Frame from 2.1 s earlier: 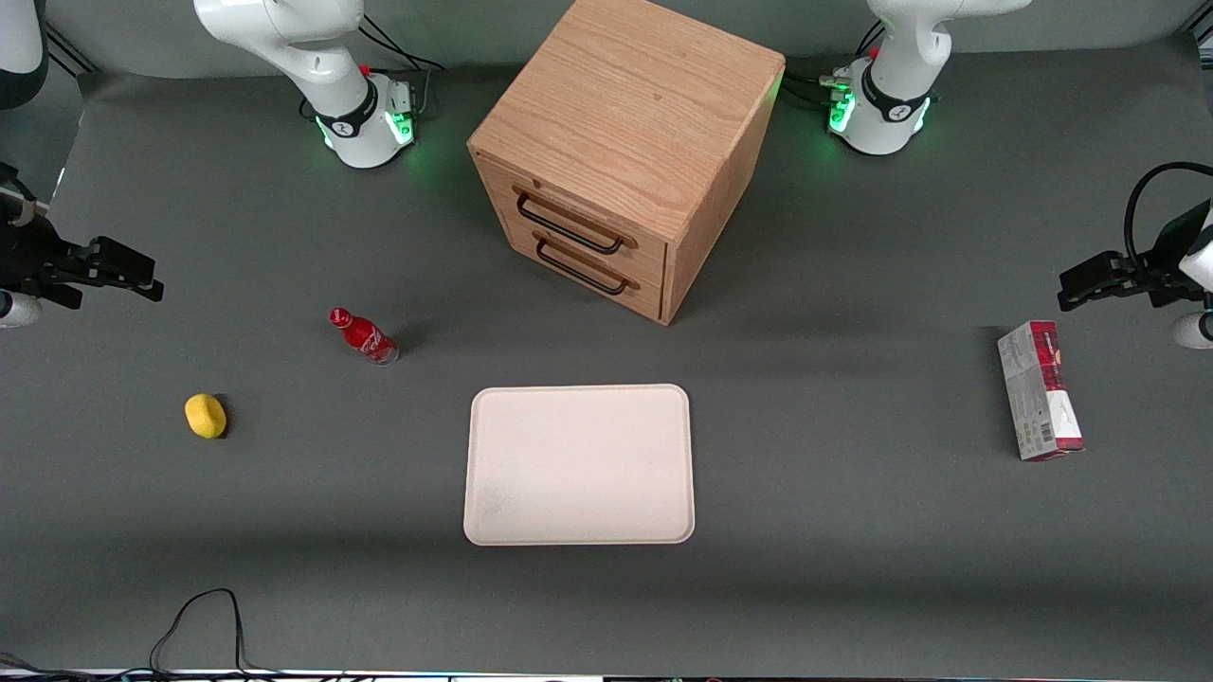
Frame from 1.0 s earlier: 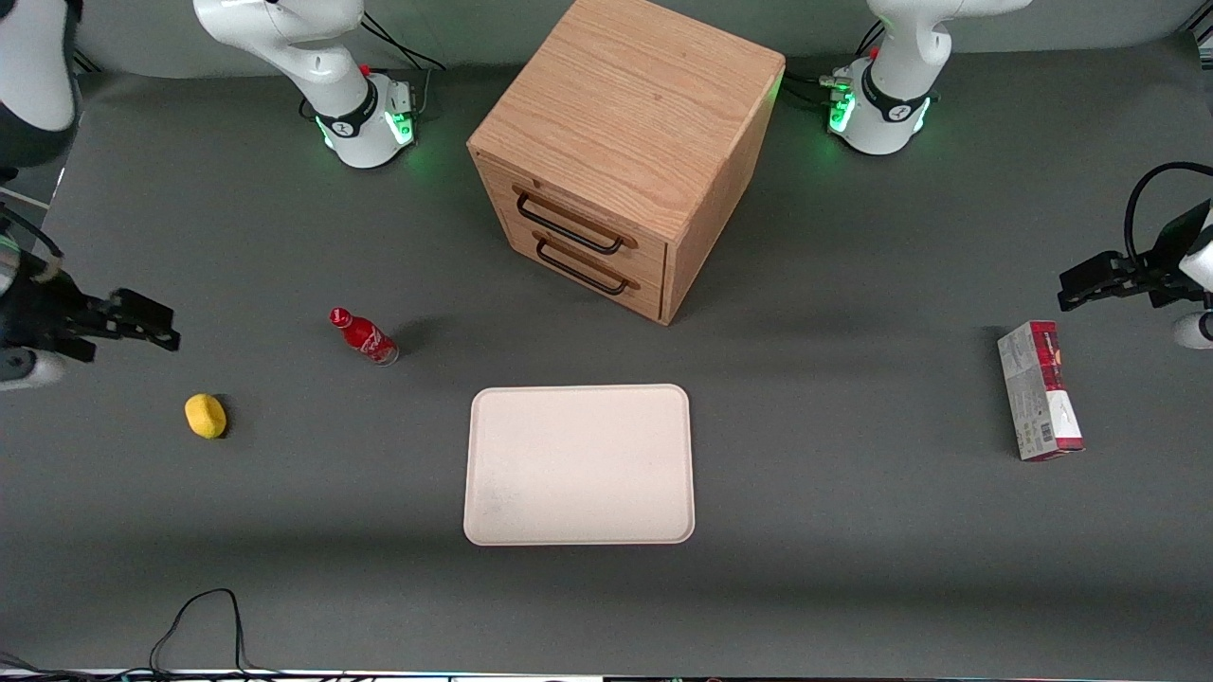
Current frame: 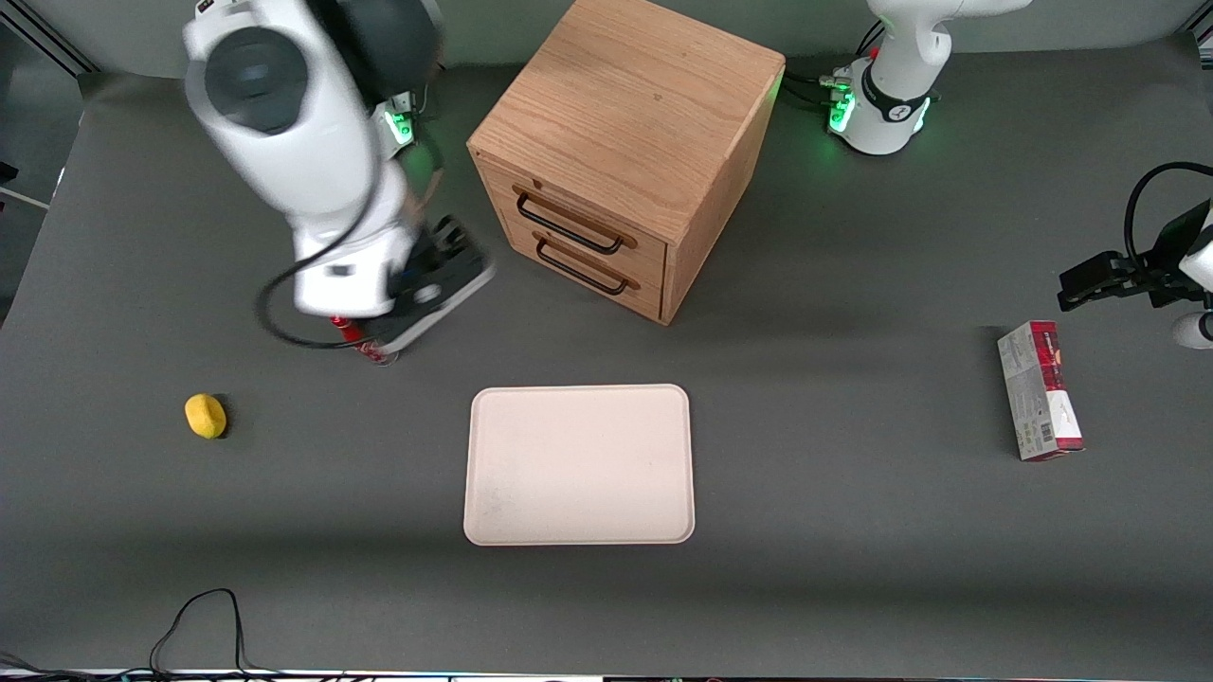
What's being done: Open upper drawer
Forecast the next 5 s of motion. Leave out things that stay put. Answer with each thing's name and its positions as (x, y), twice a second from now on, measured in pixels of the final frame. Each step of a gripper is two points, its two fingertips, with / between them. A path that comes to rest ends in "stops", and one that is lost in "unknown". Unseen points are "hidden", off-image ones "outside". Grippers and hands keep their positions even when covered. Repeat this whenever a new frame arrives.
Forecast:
wooden upper drawer with black handle: (614, 155) (614, 155) (614, 155) (614, 155) (614, 155) (614, 155) (614, 155) (614, 155) (613, 157) (606, 166) (592, 189)
gripper: (404, 329)/(464, 282) (498, 286)/(536, 230) (517, 274)/(545, 215) (527, 258)/(553, 198) (526, 263)/(552, 205) (539, 268)/(564, 212) (539, 277)/(563, 223) (540, 283)/(565, 231) (539, 292)/(564, 241) (528, 306)/(555, 255) (516, 325)/(546, 274)

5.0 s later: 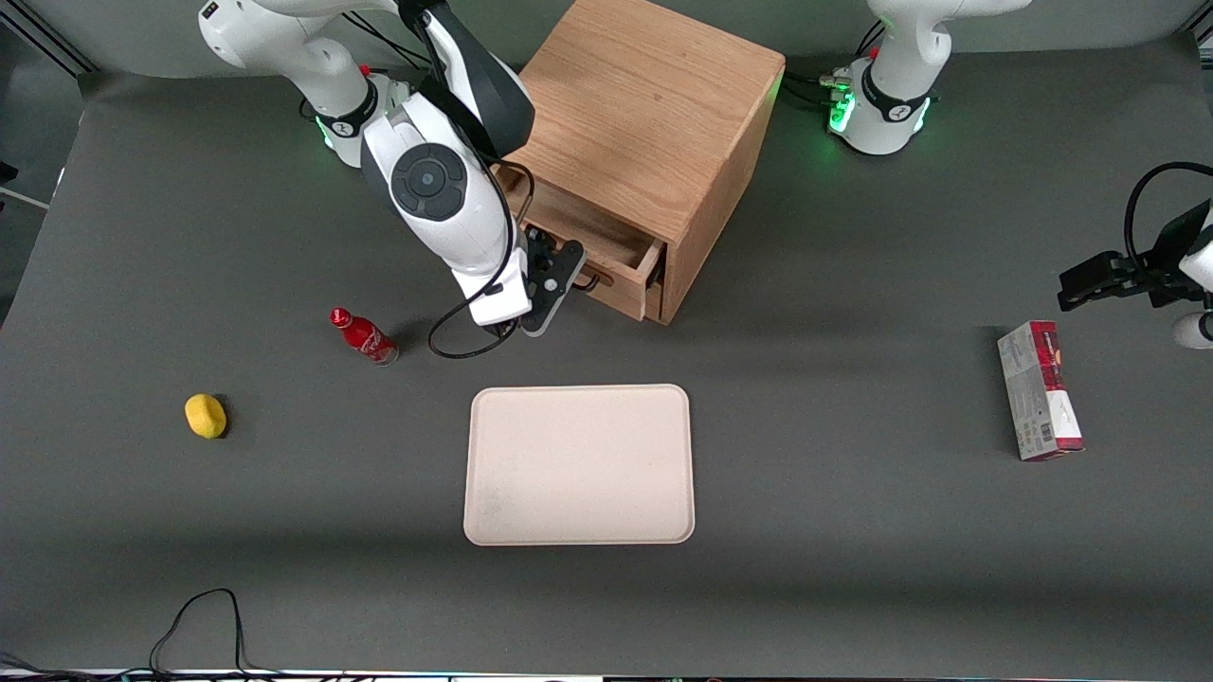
wooden upper drawer with black handle: (593, 188) (580, 207) (565, 231) (552, 252) (540, 270) (535, 278) stops
gripper: (516, 323)/(546, 272) (506, 347)/(538, 297) (485, 370)/(518, 319) (467, 393)/(500, 341) (451, 409)/(487, 358) (440, 417)/(476, 366) (435, 422)/(471, 371) (421, 426)/(461, 371) (352, 390)/(408, 335) (209, 343)/(292, 319) (100, 329)/(179, 319)

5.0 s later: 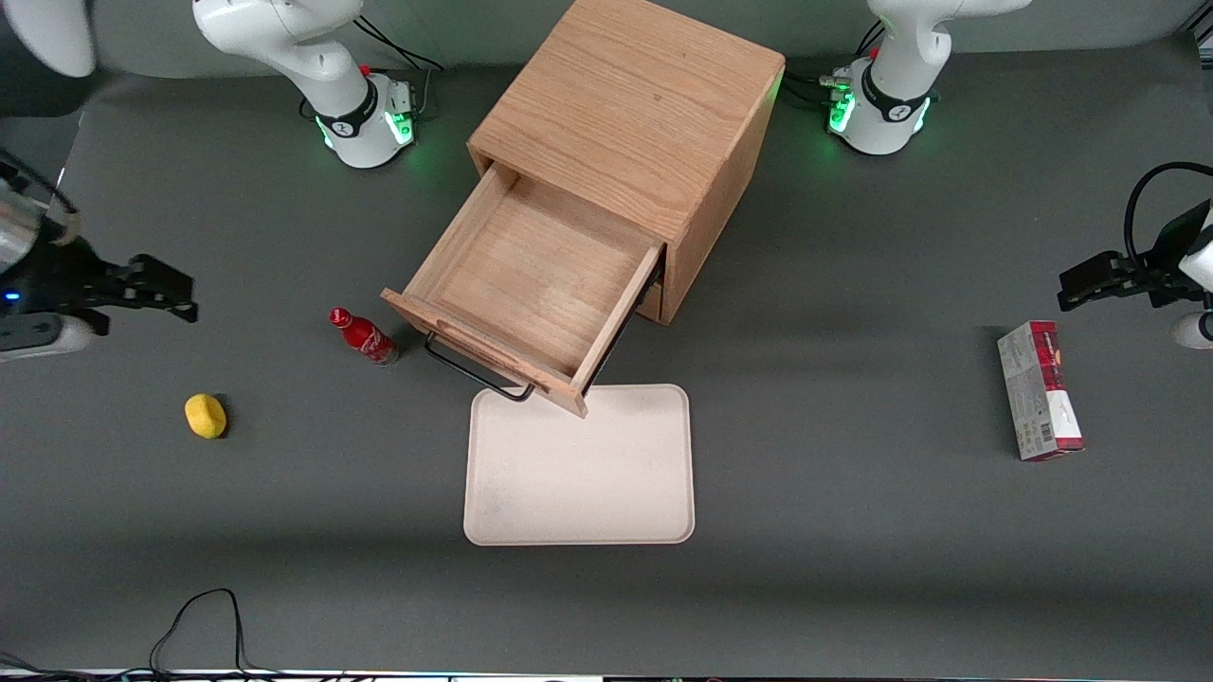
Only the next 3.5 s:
gripper: (108, 329)/(189, 317) (96, 315)/(169, 308) stops

